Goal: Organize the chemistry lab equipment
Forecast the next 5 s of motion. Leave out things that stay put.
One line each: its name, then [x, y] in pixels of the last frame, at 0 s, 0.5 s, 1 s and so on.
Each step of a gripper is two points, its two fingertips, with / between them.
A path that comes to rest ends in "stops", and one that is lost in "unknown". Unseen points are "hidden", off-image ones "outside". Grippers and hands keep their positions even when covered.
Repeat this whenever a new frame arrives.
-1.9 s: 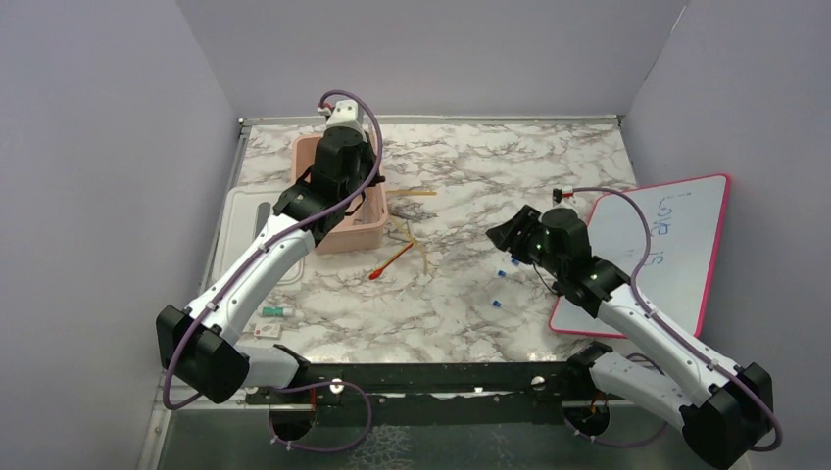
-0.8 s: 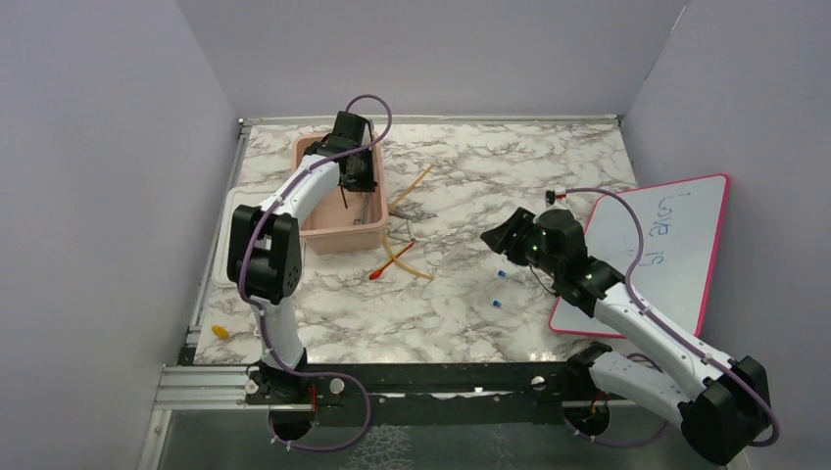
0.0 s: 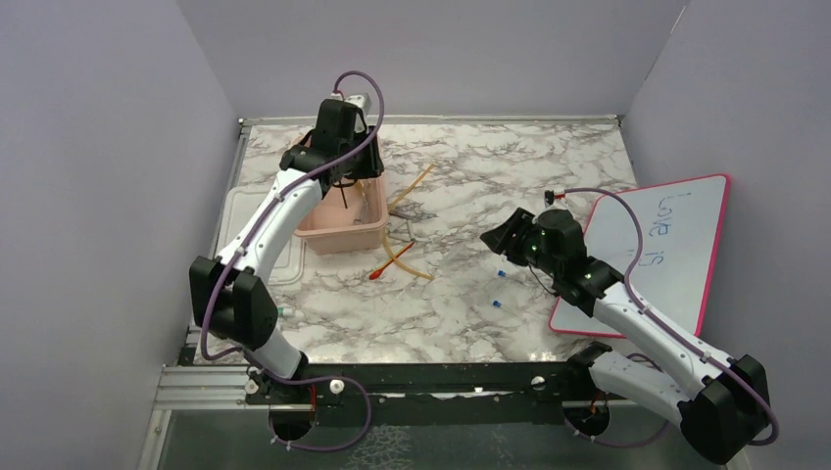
yellow rubber tubing: [400, 225] [400, 225] [400, 225] [401, 224] [406, 224] [414, 210] [411, 162] [373, 169] [354, 195] [348, 202] hidden
robot's left gripper: [372, 168]/[383, 168] [408, 182]/[418, 185] [392, 205]/[396, 207] [384, 211]/[389, 214] [383, 214]/[383, 214] [404, 182]/[404, 182] [396, 123]/[396, 123] [327, 126]/[327, 126] [321, 191]/[321, 191] [309, 208]/[324, 210] [340, 176]/[359, 177]

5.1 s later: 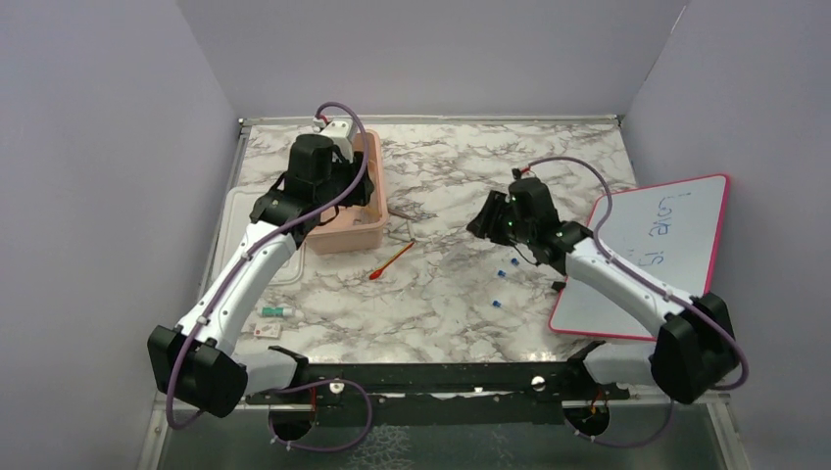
white clay triangle: [403, 231] [403, 231] [403, 231] [403, 231] [412, 231] [418, 185] [373, 193] [332, 202] [339, 216] stops
robot's left gripper: [352, 183]/[371, 185] [346, 187]/[366, 189] [340, 186]/[360, 188] [339, 186]/[359, 188] [339, 187]/[359, 188] [315, 186]/[336, 183] [269, 194]/[291, 184] [263, 194]/[285, 184] [262, 194]/[284, 183] [266, 192]/[290, 181] [278, 189]/[302, 180]
robot's right gripper: [469, 227]/[484, 231] [416, 230]/[430, 229] [411, 230]/[424, 227] [406, 232]/[416, 229] [425, 235]/[426, 235] [426, 190]/[426, 190] [365, 193]/[366, 192] [337, 206]/[337, 206] [334, 214]/[343, 209] [358, 172]/[370, 168] [417, 202]/[429, 195]

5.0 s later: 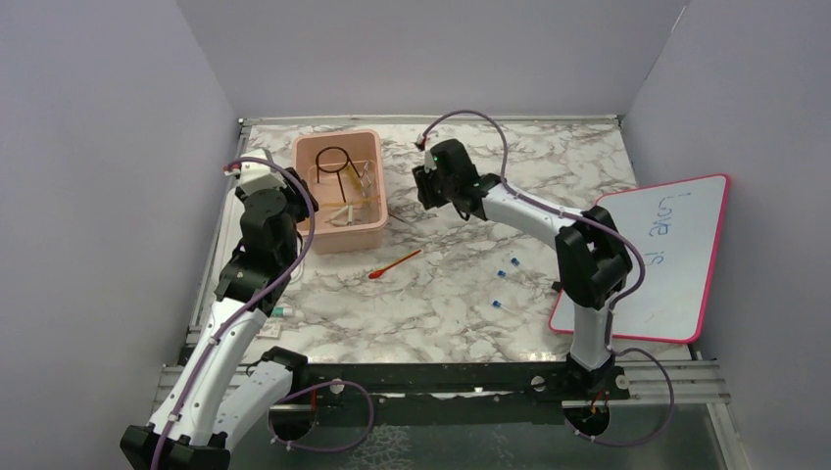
thin metal tweezers: [400, 219] [399, 221] [399, 222] [392, 209] [381, 188] [369, 167] hidden hidden [360, 186] stops
robot's left gripper: [276, 189]/[301, 180] [286, 187]/[310, 180] [287, 187]/[312, 180] [288, 186]/[312, 180] [284, 189]/[308, 181] [269, 191]/[293, 181] [267, 191]/[292, 181] [267, 191]/[292, 181] [277, 190]/[303, 182] [354, 191]/[376, 199] [403, 238]/[414, 247]
robot's right gripper: [418, 198]/[430, 192] [403, 226]/[415, 216] [401, 226]/[406, 221] [415, 221]/[416, 220] [413, 174]/[414, 174] [372, 177]/[373, 177] [371, 192]/[372, 192] [364, 191]/[371, 191] [388, 184]/[400, 185] [445, 230]/[457, 232] [479, 224]/[491, 229]

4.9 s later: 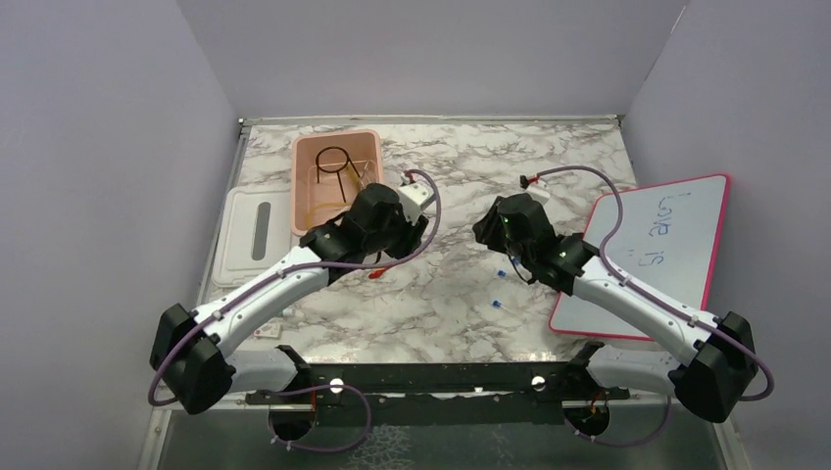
red-tipped spatula spoon: [393, 265] [393, 265] [393, 265] [393, 265] [393, 265] [393, 265] [395, 266] [401, 256] [377, 201] [362, 193] [364, 203]
robot's left gripper: [406, 231]/[419, 242] [395, 257]/[402, 264] [388, 263]/[397, 271] [392, 270]/[395, 272] [392, 268]/[398, 273] [397, 252]/[406, 260] [401, 263]/[401, 263] [411, 251]/[411, 251] [382, 184]/[382, 184] [363, 177]/[363, 177] [365, 197]/[372, 196]
robot's right gripper: [476, 226]/[487, 230] [496, 214]/[508, 219] [500, 212]/[511, 218] [498, 213]/[509, 219] [498, 213]/[509, 219] [505, 213]/[517, 219] [508, 213]/[520, 219] [510, 213]/[521, 219] [513, 213]/[524, 219] [509, 218]/[521, 224] [493, 226]/[506, 230]

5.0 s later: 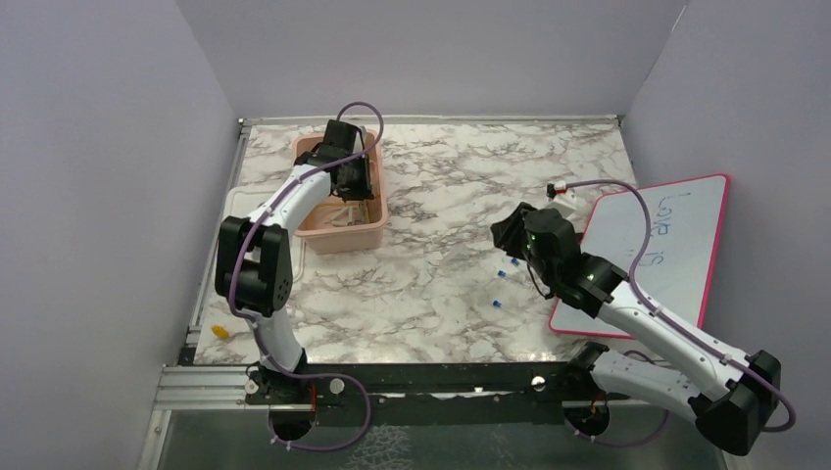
blue-capped test tube: [504, 310] [504, 310] [504, 310] [503, 309] [503, 309] [503, 309] [503, 309] [502, 309] [492, 283] [472, 221] [461, 212]
robot's left gripper: [365, 197]/[372, 196] [364, 174]/[376, 174] [407, 210]/[422, 216] [404, 209]/[419, 217] [401, 209]/[417, 217] [396, 206]/[413, 214] [400, 205]/[416, 213] [403, 205]/[419, 213] [406, 207]/[422, 215] [432, 228]/[448, 236] [455, 233]/[460, 236]
robot's right gripper: [494, 225]/[506, 229] [478, 249]/[496, 250] [471, 284]/[498, 284] [465, 292]/[487, 293] [455, 252]/[469, 252] [465, 248]/[488, 248] [490, 300]/[512, 298] [496, 304]/[503, 303] [488, 276]/[491, 276] [465, 213]/[468, 213] [455, 209]/[457, 209]

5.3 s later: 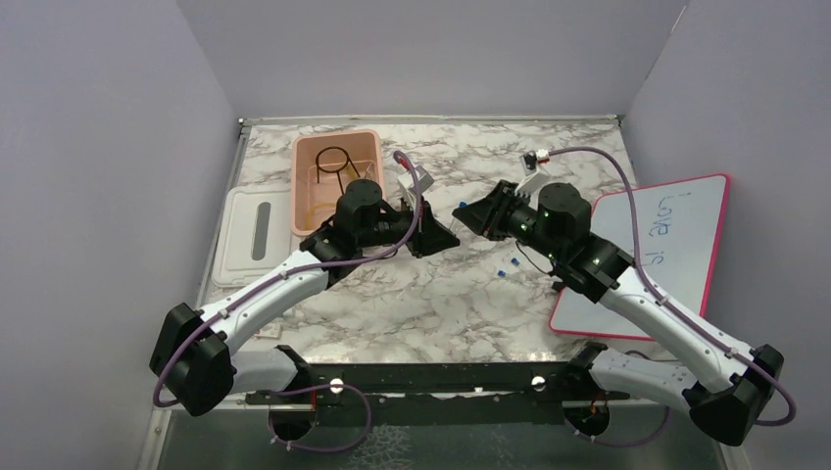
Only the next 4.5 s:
blue-capped test tube: [458, 213] [450, 220] [445, 224] [441, 223] hidden hidden hidden hidden hidden hidden
robot's left gripper: [458, 238]/[459, 239] [449, 235]/[451, 238] [443, 238]/[447, 248] [399, 204]/[424, 224] [363, 198]/[393, 207] [354, 200]/[382, 206] stops
robot's right gripper: [455, 211]/[460, 211] [449, 216]/[457, 215] [447, 219]/[450, 218] [444, 200]/[448, 198] [424, 216]/[427, 214] [419, 227]/[422, 225] [418, 230]/[421, 228] [417, 232]/[420, 229] [418, 234]/[421, 231] [424, 228]/[428, 225]

